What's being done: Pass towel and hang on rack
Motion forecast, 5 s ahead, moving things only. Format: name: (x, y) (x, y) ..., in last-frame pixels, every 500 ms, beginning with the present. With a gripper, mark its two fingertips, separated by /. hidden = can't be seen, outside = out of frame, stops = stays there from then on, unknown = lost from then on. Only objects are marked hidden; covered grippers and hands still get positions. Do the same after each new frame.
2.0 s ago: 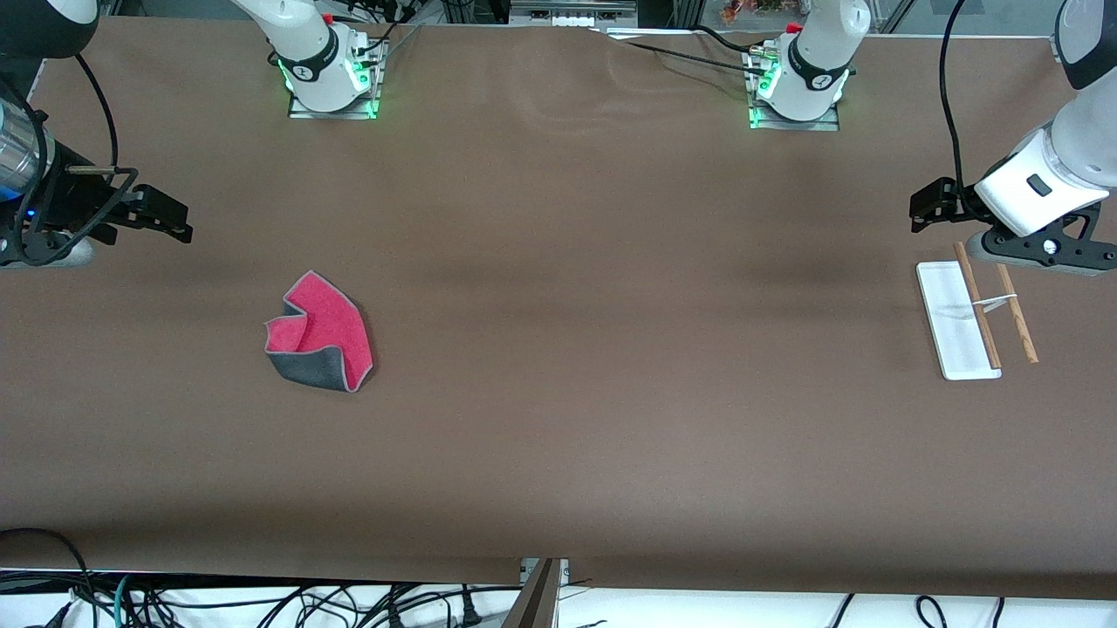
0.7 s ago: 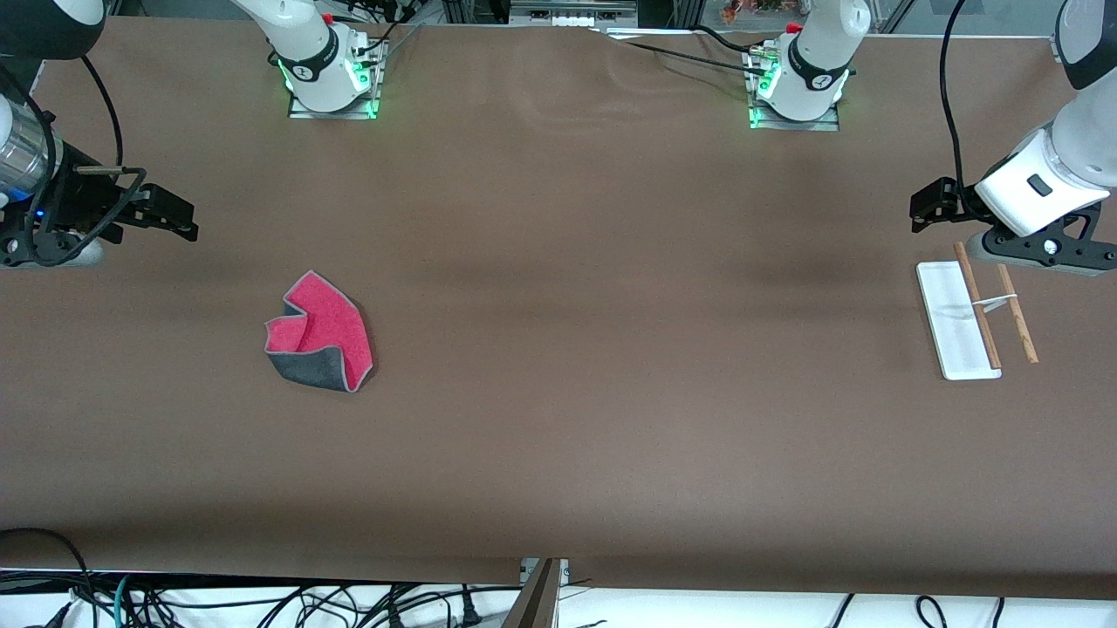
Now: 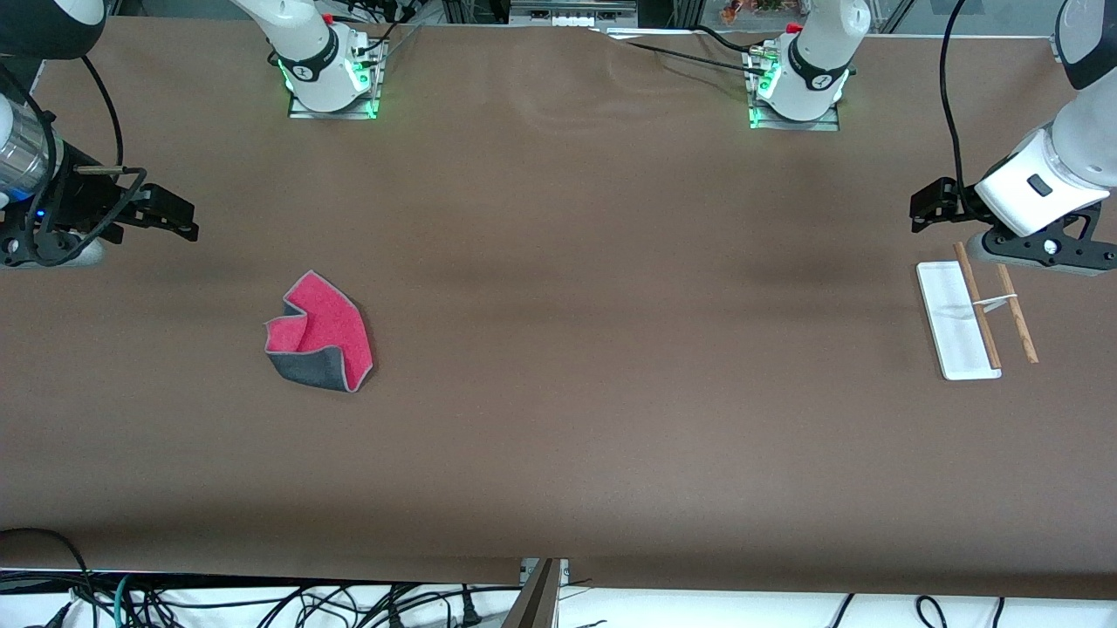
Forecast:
robot's right gripper: (124, 237)/(192, 235) (124, 237)/(192, 235) (124, 237)/(192, 235) (121, 237)/(190, 235) (125, 237)/(193, 236) (148, 250)/(213, 248) (212, 305)/(265, 304) (232, 321)/(279, 323) (240, 322)/(286, 324) stops

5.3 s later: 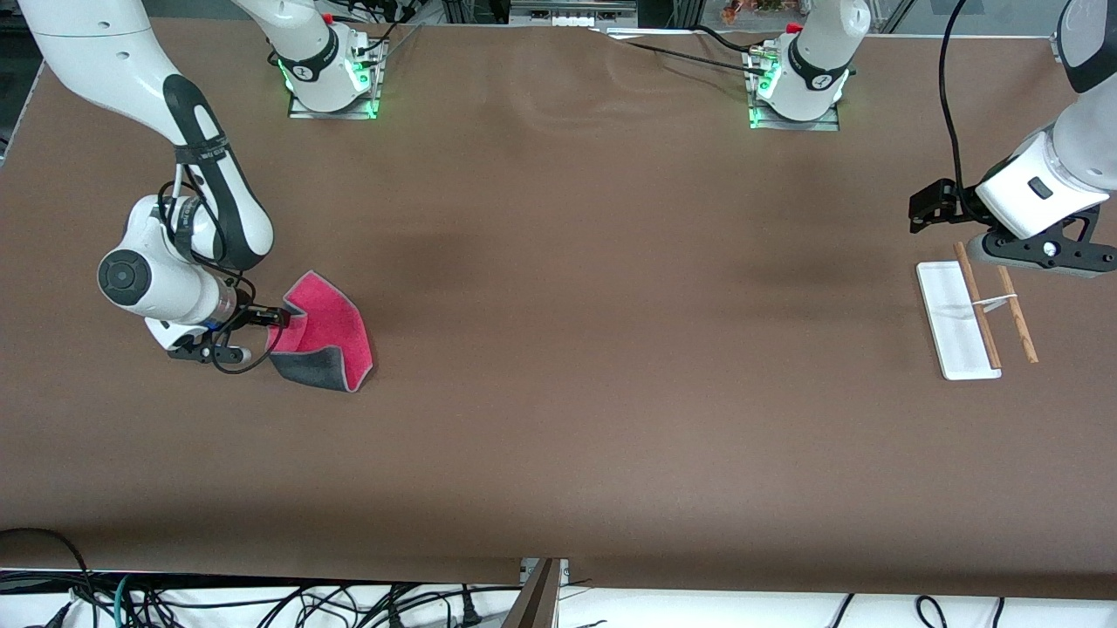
pink and grey towel: (321, 335) (321, 335) (321, 335) (320, 335) (322, 328) (341, 308) (456, 255) (535, 229) (615, 210) (602, 208) (624, 205)
robot's left gripper: (915, 226)/(984, 237) (915, 226)/(984, 237) (915, 226)/(985, 237) (915, 226)/(985, 237) (915, 226)/(985, 237) (915, 226)/(985, 237) (917, 226)/(987, 236) (919, 226)/(988, 236) (860, 226)/(914, 241) (767, 242)/(800, 271) (689, 256)/(703, 304)
robot's right gripper: (252, 320)/(283, 323) (258, 321)/(280, 323) (271, 323)/(273, 323) (265, 329)/(266, 329) (257, 317)/(258, 317) (299, 277)/(299, 277) (407, 204)/(408, 205) (521, 162)/(522, 162) (614, 144)/(615, 145) (624, 145)/(625, 146) (624, 146)/(625, 146)

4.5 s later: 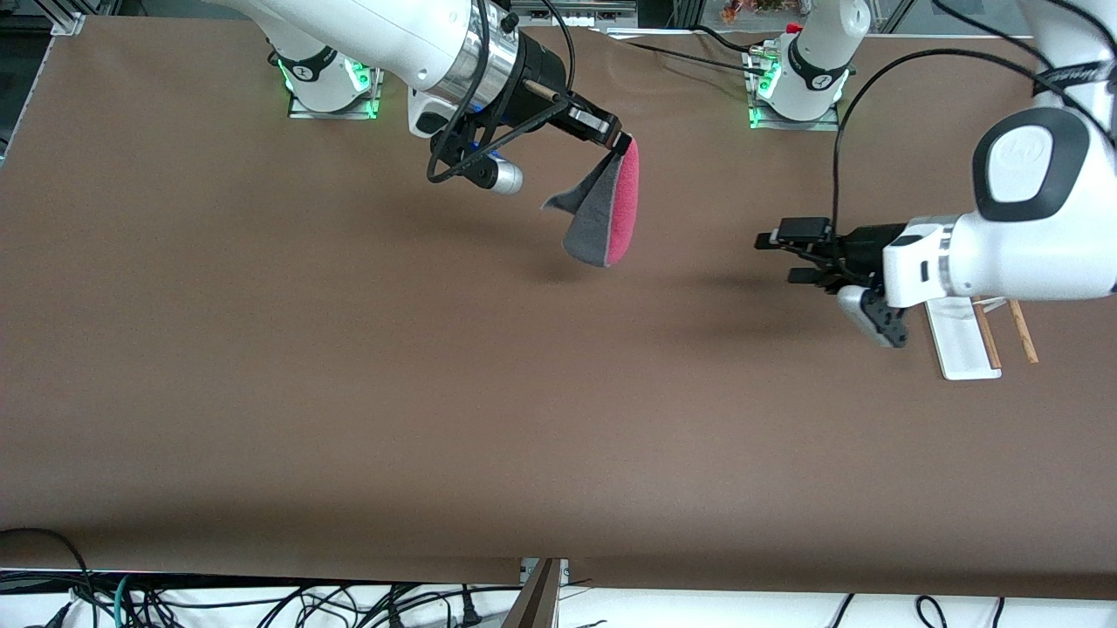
pink and grey towel: (600, 208) (626, 205) (610, 207) (611, 206) (610, 205) (615, 207) (612, 205) (612, 205) (614, 206) (619, 236) (647, 264)
robot's left gripper: (760, 241)/(790, 272) (686, 256)/(698, 306) (659, 246)/(658, 306) (618, 238)/(616, 293) (624, 231)/(621, 286) (640, 227)/(634, 284) (639, 225)/(632, 279) (603, 227)/(598, 265) (604, 247)/(604, 248) (615, 247)/(615, 248) (650, 248)/(650, 249)
robot's right gripper: (624, 145)/(625, 146) (624, 146)/(625, 146) (624, 146)/(625, 146) (624, 146)/(625, 146) (624, 146)/(625, 146) (624, 146)/(625, 146) (624, 146)/(625, 146) (624, 146)/(625, 146) (624, 146)/(625, 146) (621, 147)/(626, 149) (584, 149)/(625, 171)

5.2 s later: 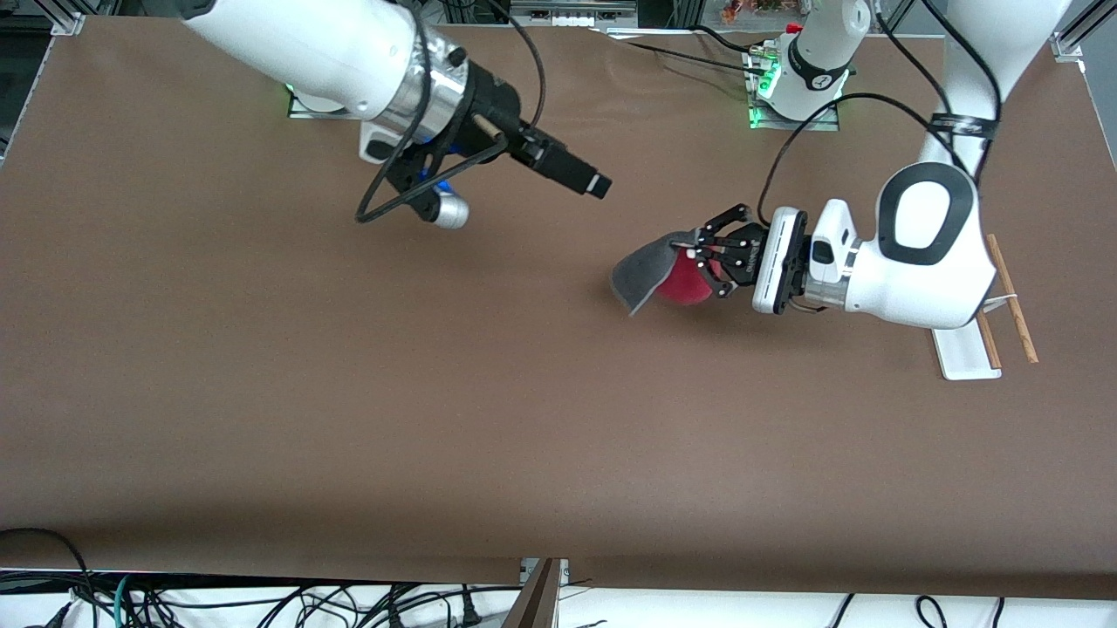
pink and grey towel: (663, 272) (760, 277) (898, 277) (982, 281) (994, 293) (980, 295) stops
robot's left gripper: (672, 241)/(672, 242) (803, 240)/(803, 241) (950, 253)/(950, 254) (1064, 257)/(1064, 258) (1095, 280)/(1096, 281) (1075, 291)/(1082, 300) (1091, 283)/outside (1095, 270)/outside (1010, 245)/(1063, 283) (924, 222)/(992, 232) (889, 203)/(957, 206)
robot's right gripper: (560, 159)/(605, 188) (408, 213)/(454, 231) (227, 197)/(291, 192) (146, 192)/(218, 189) (172, 236)/(239, 237) (158, 244)/(223, 245) stops

